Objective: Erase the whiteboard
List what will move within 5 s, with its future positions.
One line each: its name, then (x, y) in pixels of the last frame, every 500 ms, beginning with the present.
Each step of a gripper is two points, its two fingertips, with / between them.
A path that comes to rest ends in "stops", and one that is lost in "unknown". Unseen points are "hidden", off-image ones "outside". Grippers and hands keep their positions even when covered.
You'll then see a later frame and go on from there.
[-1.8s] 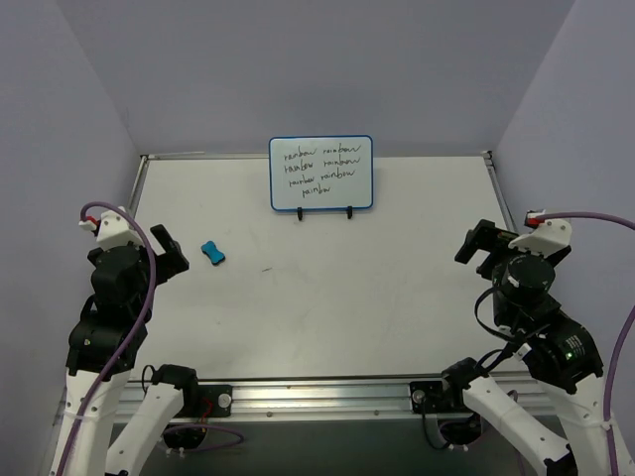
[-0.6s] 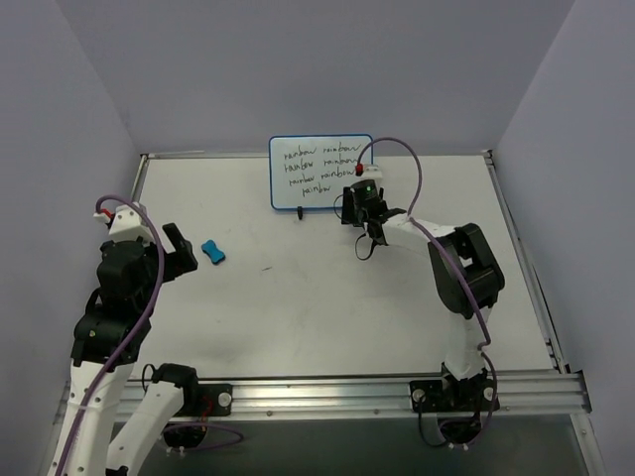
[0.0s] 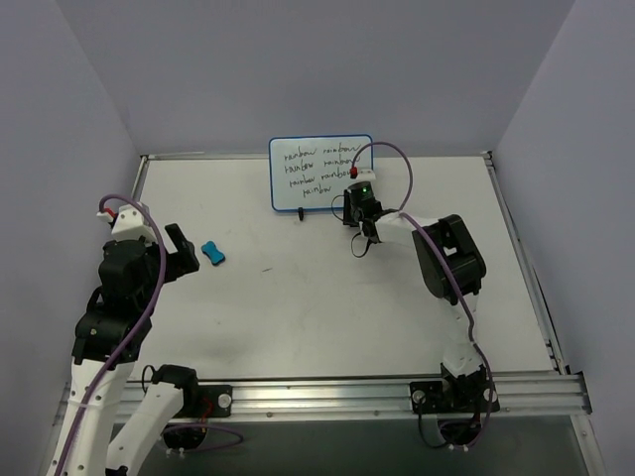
blue-framed whiteboard: (321, 173) (321, 173) (328, 197) (332, 226) (333, 241) stops
wire easel stand: (324, 185) (324, 185) (329, 210) (333, 238) (334, 253) stops
robot's left gripper: (154, 254)/(192, 244) (154, 254)/(192, 244) (156, 253)/(193, 244) (159, 252)/(197, 244) (161, 252)/(199, 244) (186, 244)/(221, 238) (241, 187)/(267, 185) (265, 207)/(281, 208) (277, 211)/(287, 212) (284, 216)/(288, 217) (288, 217)/(289, 217)
robot's right gripper: (349, 214)/(357, 214) (349, 212)/(353, 211) (355, 235)/(360, 235) (359, 272)/(364, 272) (361, 287)/(366, 287) (351, 287)/(375, 287) (379, 257)/(418, 258) (376, 267)/(416, 262) stops

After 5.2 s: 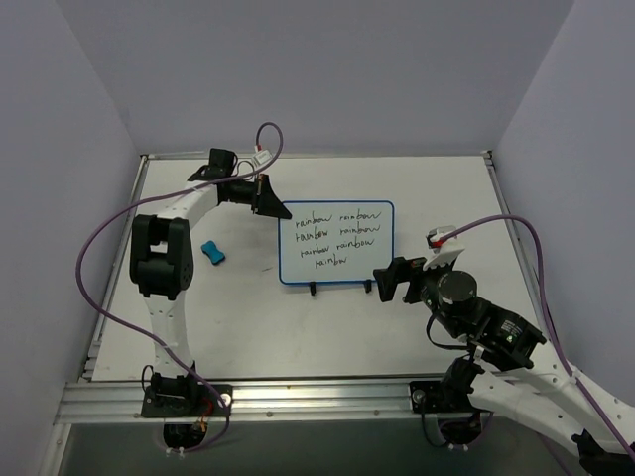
blue-framed whiteboard: (336, 242) (332, 236) (328, 216) (316, 192) (266, 154) (212, 138) (181, 143) (159, 148) (152, 152) (153, 152) (163, 151)
robot's left gripper: (291, 216)/(291, 216) (287, 217)/(287, 217) (277, 194)/(277, 194) (263, 180)/(263, 180) (220, 150)/(220, 150) (144, 145)/(145, 144) (129, 156)/(129, 156) (121, 158)/(122, 158) (117, 161)/(117, 161) (119, 161)/(119, 161) (122, 160)/(123, 160)
robot's right gripper: (374, 271)/(412, 263) (374, 271)/(413, 263) (375, 271)/(413, 263) (373, 271)/(411, 263) (351, 261)/(388, 252) (266, 247)/(294, 232) (217, 273)/(239, 255) (205, 263)/(226, 246) (209, 257)/(221, 246) (209, 255)/(218, 247) (227, 263)/(235, 255)

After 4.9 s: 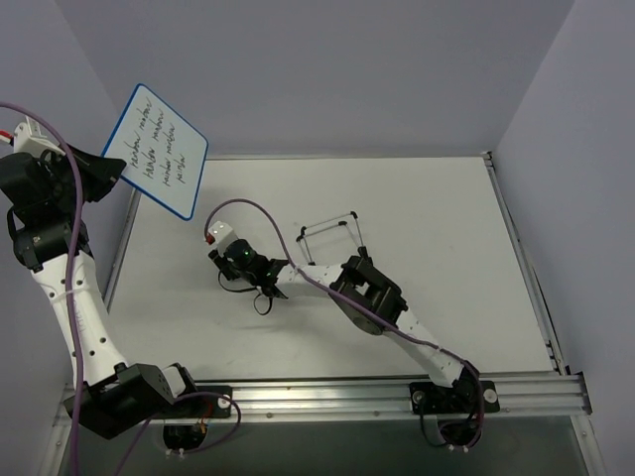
blue-framed whiteboard: (157, 152) (204, 148) (289, 166) (345, 208) (348, 210) (353, 210) (351, 217) (354, 211) stops
blue bone-shaped eraser: hidden (265, 235) (307, 214) (303, 213) (314, 207) (319, 213) (320, 230) (332, 201) (340, 178) (326, 184) (321, 186)
robot's left gripper: (121, 161)/(121, 160) (159, 155)/(159, 154) (230, 155)/(230, 155) (292, 199)/(292, 199) (294, 202)/(294, 202) (298, 202)/(298, 202) (297, 208)/(297, 208) (298, 202)/(298, 202) stops
robot's right gripper: (220, 261)/(228, 253) (254, 242)/(265, 234) (322, 216)/(336, 210) (299, 218)/(312, 211) (312, 214)/(324, 207) (316, 217)/(328, 210) (317, 239)/(329, 232) (322, 211)/(335, 205) (348, 176)/(361, 171) (316, 196)/(328, 189) (318, 194)/(330, 187)

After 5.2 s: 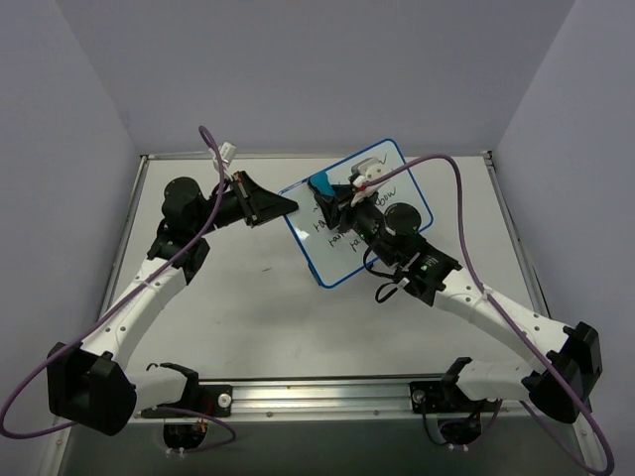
blue-framed whiteboard: (356, 212) (355, 212) (355, 212) (354, 211) (354, 213) (353, 214) (349, 213) (346, 210) stops
blue bone-shaped eraser: (321, 185) (322, 185) (323, 185) (323, 183) (322, 189) (313, 211) (325, 194) (335, 179) (342, 174) (369, 163) (365, 162)
robot's right gripper: (319, 193)/(331, 186) (319, 194)/(334, 185) (321, 195)/(338, 184) (317, 191)/(335, 180) (321, 189)/(332, 182) (306, 219)/(317, 211) (355, 178)/(367, 174) (314, 196)/(325, 189) (352, 175)/(364, 171) (361, 171)/(373, 167) (368, 162)/(380, 158)

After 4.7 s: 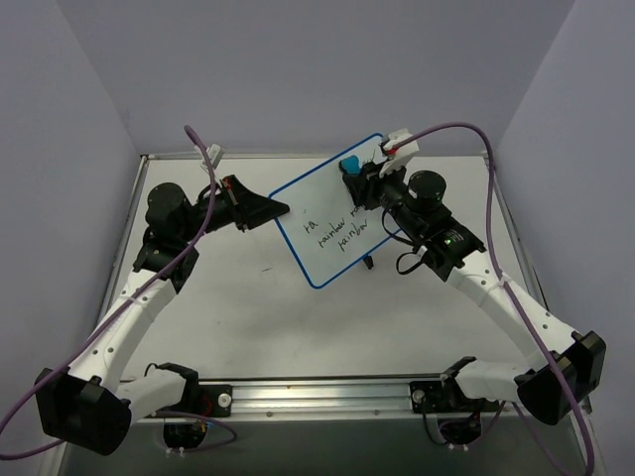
blue-framed whiteboard: (343, 210) (343, 213) (340, 211) (339, 214) (334, 217) (328, 208) (327, 199) (327, 207) (323, 204) (329, 205) (331, 216)
blue bone-shaped eraser: (351, 168) (375, 159) (360, 173) (367, 167) (367, 177) (357, 207) (360, 188) (366, 170) (356, 203) (320, 198) (298, 203)
robot's right gripper: (347, 175)/(358, 171) (376, 160)/(388, 157) (357, 181)/(368, 176) (373, 165)/(384, 162) (354, 180)/(365, 177) (350, 233)/(359, 230) (352, 186)/(362, 183) (358, 178)/(367, 175) (357, 213)/(366, 210) (303, 211)/(311, 203) (292, 208)/(302, 201)

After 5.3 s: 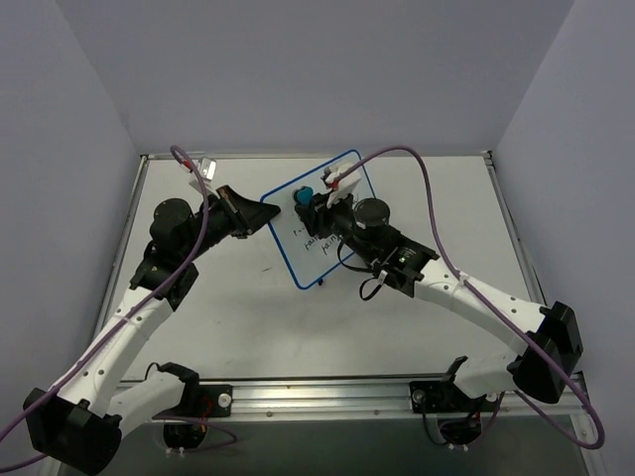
blue-framed whiteboard: (324, 218) (325, 221) (323, 220) (325, 218) (327, 211) (332, 217) (324, 232) (317, 224) (317, 223) (323, 223) (324, 225)
blue bone-shaped eraser: (305, 198) (311, 204) (321, 201) (297, 210) (302, 199) (296, 176) (306, 221) (308, 237) (300, 225) (306, 224) (309, 226)
robot's right gripper: (298, 206)/(308, 200) (300, 214)/(309, 208) (309, 216)/(318, 211) (289, 220)/(298, 215) (296, 206)/(306, 202) (289, 183)/(300, 180) (299, 229)/(309, 226) (298, 247)/(307, 243) (290, 231)/(308, 222) (299, 226)/(312, 220) (300, 230)/(317, 221)

